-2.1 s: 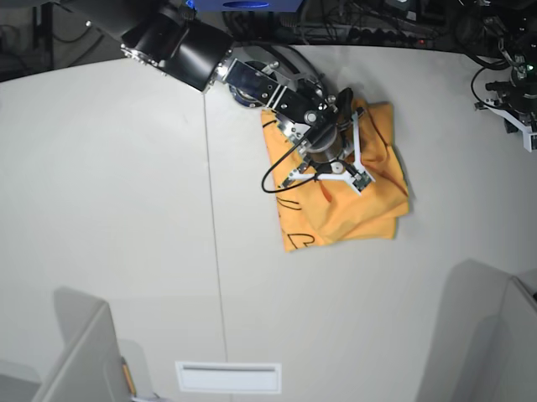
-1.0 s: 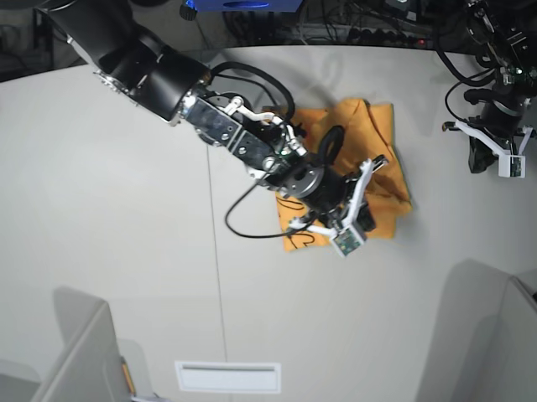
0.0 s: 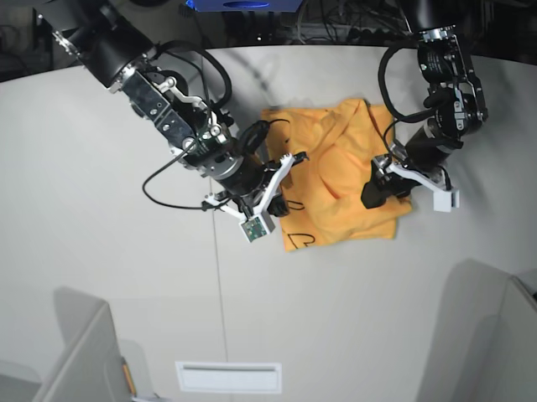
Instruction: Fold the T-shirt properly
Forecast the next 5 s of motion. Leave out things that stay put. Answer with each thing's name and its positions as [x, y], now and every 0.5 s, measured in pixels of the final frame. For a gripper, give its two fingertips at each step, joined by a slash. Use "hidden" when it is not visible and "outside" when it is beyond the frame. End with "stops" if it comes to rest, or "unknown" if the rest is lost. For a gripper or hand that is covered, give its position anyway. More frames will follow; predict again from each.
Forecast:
yellow T-shirt with black lettering: [337, 174] [337, 174] [336, 174] [336, 174] [336, 175] [337, 175] [338, 175] [346, 172] [349, 171] [352, 169] [361, 166]
dusty pink garment: hidden [13, 181] [13, 183] [18, 204] [17, 208] [16, 212] stops
robot's left gripper: [389, 196]/[367, 203] [378, 204]/[376, 206] [366, 235]/[366, 235] [371, 231]/[370, 232] [404, 228]/[388, 239] [382, 142]/[363, 149] [362, 129]/[341, 135] [363, 133]/[362, 134] [385, 137]/[384, 137] [389, 137]/[388, 137] [399, 134]/[398, 135]
robot's right gripper: [285, 217]/[285, 217] [285, 217]/[285, 217] [285, 217]/[285, 217] [285, 217]/[285, 217] [278, 216]/[278, 216] [272, 216]/[272, 216] [252, 216]/[252, 216] [252, 214]/[252, 215] [298, 180]/[298, 180] [323, 184]/[323, 184] [312, 202]/[312, 203]

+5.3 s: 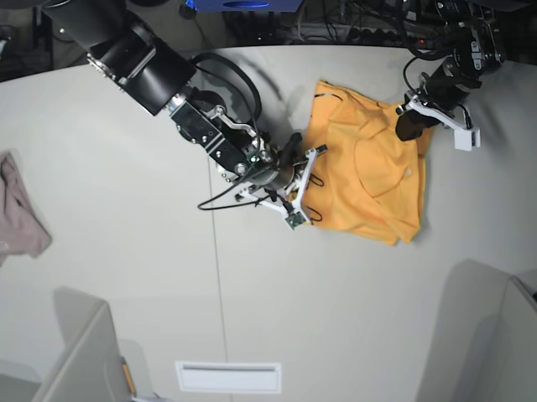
yellow T-shirt with black lettering: [366, 164] [367, 165] [371, 166] [377, 168] [381, 168] [382, 167] [383, 167] [383, 167] [383, 167] [360, 170] [332, 174]
robot's left gripper: [400, 135]/[399, 136] [411, 137]/[410, 138] [427, 141]/[426, 141] [445, 141]/[444, 142] [450, 148]/[449, 148] [455, 140]/[445, 143] [497, 150]/[469, 163] [501, 167]/[466, 170] [454, 191]/[425, 196] [419, 177]/[400, 177] [398, 183]/[394, 181]
robot's right gripper: [303, 190]/[303, 190] [301, 190]/[301, 190] [300, 190]/[300, 190] [301, 190]/[301, 190] [299, 189]/[299, 189] [331, 195]/[331, 195] [319, 175]/[319, 175] [292, 185]/[292, 185] [292, 176]/[292, 176] [291, 177]/[291, 177] [199, 206]/[199, 206]

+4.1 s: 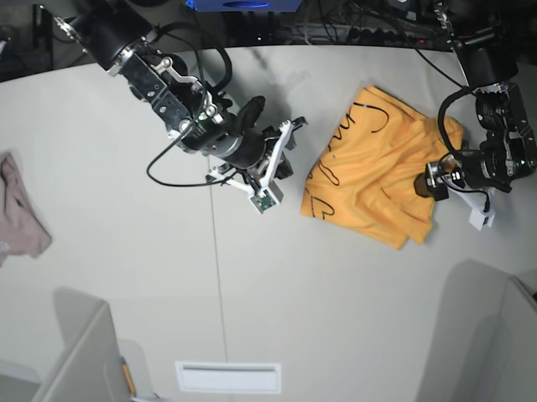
yellow T-shirt with black lettering: [383, 167] [355, 171] [327, 174] [304, 179] [300, 183] stops
robot's left gripper: [445, 185]/[416, 190] [410, 174]/[401, 173] [386, 188]/[381, 184] [310, 201]/[308, 196] [302, 209]/[301, 204] [295, 265]/[288, 217] [364, 243]/[363, 241] [398, 136]/[397, 136] [392, 34]/[392, 34] outside outside
robot's right gripper: [289, 177]/[289, 177] [290, 176]/[290, 176] [170, 207]/[170, 207] [120, 177]/[119, 177] [121, 176]/[121, 176] [127, 177]/[127, 177] [155, 155]/[155, 155] [141, 91]/[140, 91] outside outside outside

